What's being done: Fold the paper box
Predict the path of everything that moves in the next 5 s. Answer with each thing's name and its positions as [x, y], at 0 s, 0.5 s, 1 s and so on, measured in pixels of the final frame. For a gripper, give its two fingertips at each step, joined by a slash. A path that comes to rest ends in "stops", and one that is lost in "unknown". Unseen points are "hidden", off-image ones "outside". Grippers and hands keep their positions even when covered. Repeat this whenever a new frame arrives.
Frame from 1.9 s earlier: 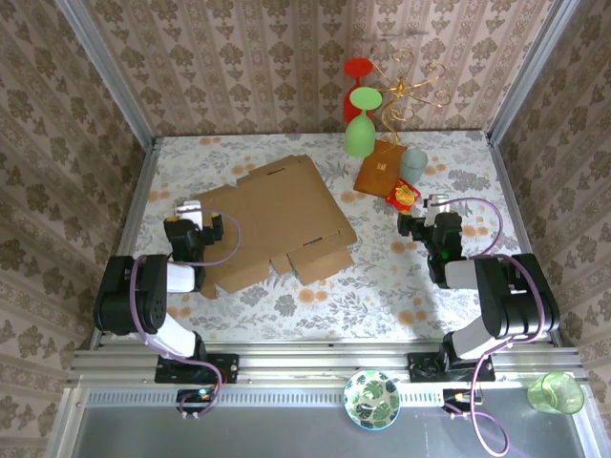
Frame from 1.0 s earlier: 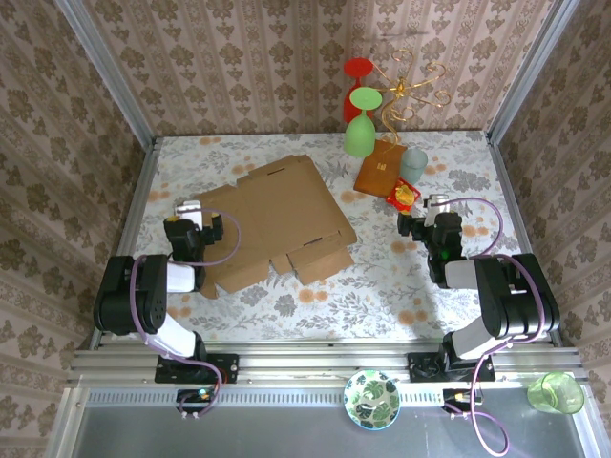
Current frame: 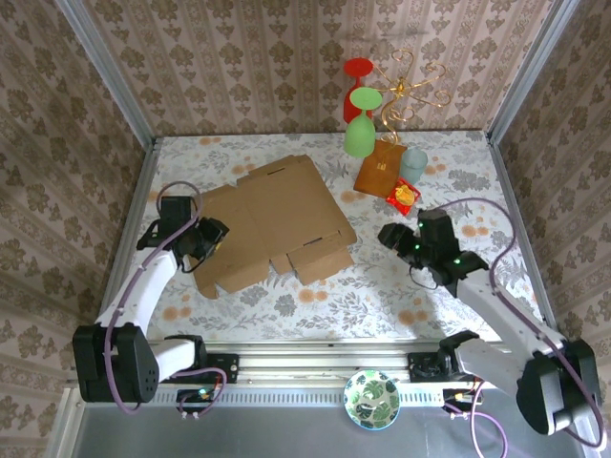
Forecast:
brown cardboard box: [269, 223] [269, 223] [269, 219] [268, 207] [267, 196] [262, 191] [257, 189] [253, 194] [254, 197] [264, 196] [252, 218]
robot's left gripper: [221, 239]/[226, 232] [236, 255]/[242, 248] [241, 258]/[247, 251] [243, 251]/[253, 243] [260, 253]/[273, 230] [276, 237]/[278, 214] [277, 212]/[277, 212] [264, 212]/[264, 212] [263, 219]/[263, 218] [203, 203]/[206, 182] [175, 199]/[183, 179]
robot's right gripper: [382, 233]/[397, 245] [348, 245]/[361, 255] [336, 247]/[349, 254] [337, 249]/[337, 249] [327, 221]/[327, 221] [312, 217]/[312, 217] [324, 195]/[329, 211] [343, 178]/[346, 199] [321, 187]/[322, 197] [320, 175]/[320, 175] [308, 179]/[308, 179]

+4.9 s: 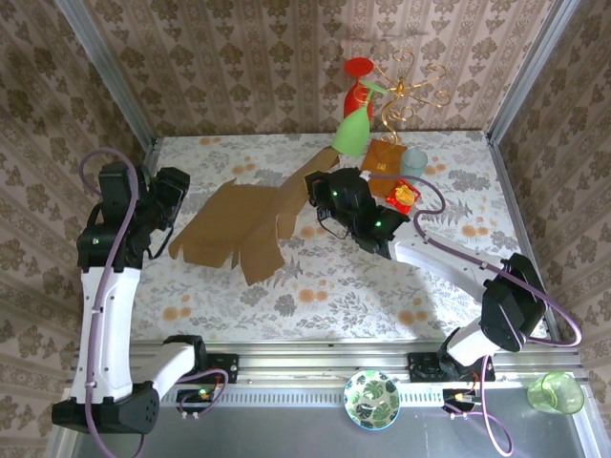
brown cardboard box: [252, 219] [253, 216] [254, 220] [255, 222] [260, 218] [264, 213] [269, 208] [270, 208] [271, 208] [273, 210] [276, 212]
robot's left gripper: [175, 200]/[183, 179] [178, 199]/[186, 180] [180, 200]/[188, 181] [191, 203]/[201, 186] [196, 234]/[203, 222] [237, 250]/[242, 240] [190, 233]/[196, 218] [215, 204]/[215, 187] [229, 198]/[229, 179] [233, 206]/[234, 186] [237, 209]/[239, 188]
robot's right gripper: [308, 178]/[308, 178] [311, 181]/[311, 181] [316, 199]/[316, 200] [306, 190]/[306, 190] [295, 149]/[295, 149] [266, 131]/[267, 131] [250, 158]/[250, 158] [251, 154]/[251, 154] [251, 158]/[251, 158] [255, 162]/[255, 162] [259, 164]/[259, 164]

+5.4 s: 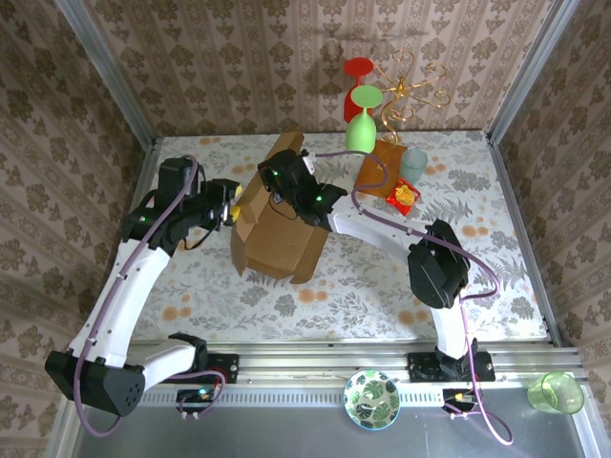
brown cardboard box: [279, 214] [283, 217] [283, 216] [287, 219] [293, 222] [298, 223] [301, 224] [301, 226] [298, 232] [303, 230] [304, 229]
robot's left gripper: [237, 207]/[239, 191] [218, 187]/[226, 169] [219, 234]/[243, 228] [228, 227]/[228, 227] [227, 225]/[228, 226] [232, 222]/[232, 222] [232, 222]/[233, 222] [230, 219]/[231, 220] [213, 185]/[231, 181] [237, 191]/[247, 177] [251, 187]/[261, 173]
robot's right gripper: [263, 166]/[263, 167] [266, 163]/[266, 164] [267, 161]/[267, 161] [268, 161]/[269, 162] [298, 169]/[305, 188] [305, 167]/[310, 185] [308, 169]/[310, 180] [307, 167]/[307, 167] [319, 177]/[319, 177] [325, 175]/[325, 175] [325, 175]/[325, 175]

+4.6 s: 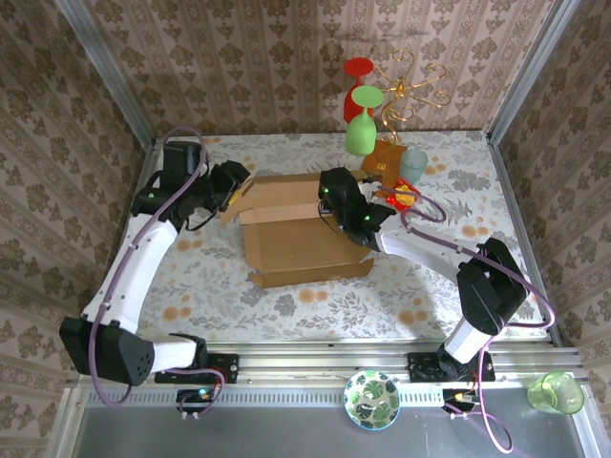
brown cardboard box: [304, 229] [304, 229] [302, 232] [293, 240] [284, 245] [288, 247] [293, 249] [297, 245] [294, 230] [291, 221] [291, 220]
robot's left gripper: [237, 191]/[247, 176] [253, 186]/[261, 174] [258, 183]/[258, 183] [236, 202]/[236, 202] [220, 211]/[225, 198] [208, 252]/[214, 242] [185, 247]/[188, 244] [201, 250]/[202, 249] [198, 246]/[203, 242] [199, 243]/[205, 239] [196, 231]/[205, 226]
robot's right gripper: [325, 175]/[325, 175] [325, 175]/[325, 175] [323, 178]/[323, 178] [303, 189]/[303, 189] [291, 189]/[291, 189] [294, 187]/[294, 187] [296, 184]/[296, 184] [300, 189]/[300, 189] [295, 171]/[295, 171] [297, 175]/[297, 175] [292, 172]/[292, 172]

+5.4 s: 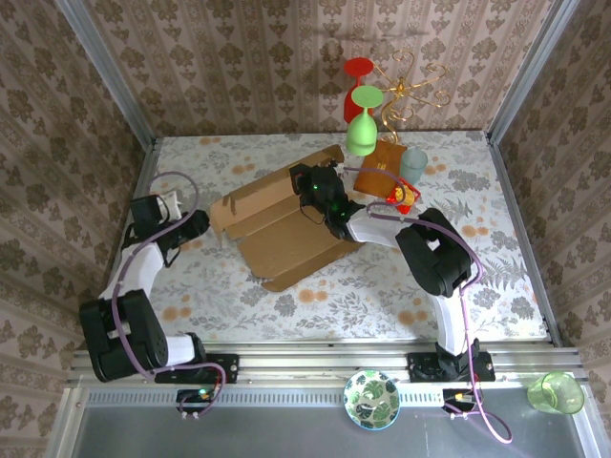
brown cardboard box: [291, 219] [292, 219] [305, 230] [307, 231] [307, 231] [306, 231] [304, 231] [301, 232] [296, 234] [286, 237] [271, 239]
robot's left gripper: [198, 223]/[207, 219] [208, 226]/[216, 223] [224, 229]/[233, 227] [231, 229]/[242, 227] [235, 230]/[248, 229] [237, 225]/[250, 224] [233, 222]/[248, 221] [237, 217]/[239, 217] [234, 216]/[235, 216] [225, 215]/[226, 215] [209, 206]/[210, 206]
robot's right gripper: [292, 168]/[292, 168] [291, 169]/[291, 169] [293, 170]/[293, 170] [293, 170]/[293, 170] [293, 170]/[293, 170] [292, 171]/[292, 171] [290, 171]/[290, 171] [292, 170]/[292, 170] [291, 171]/[291, 171] [297, 162]/[299, 177] [336, 148]/[341, 163]

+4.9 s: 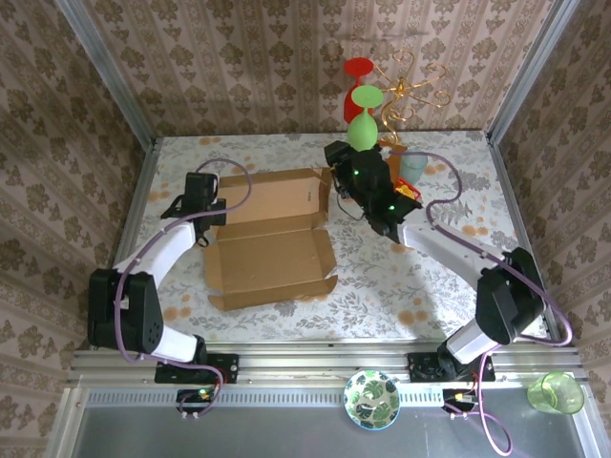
robot's left gripper: [210, 208]/[211, 208] [211, 206]/[212, 206] [212, 206]/[213, 206] [213, 208]/[214, 208] [209, 203]/[210, 203] [209, 199]/[210, 199] [212, 194]/[213, 194] [225, 192]/[226, 193] [229, 187]/[229, 188] stops
robot's right gripper: [329, 148]/[333, 163] [318, 154]/[329, 168] [313, 168]/[325, 182] [313, 177]/[314, 179] [325, 167]/[331, 177] [322, 203]/[331, 212] [349, 190]/[359, 195] [359, 203]/[370, 199] [350, 206]/[360, 199] [330, 212]/[337, 205] [328, 217]/[336, 207]

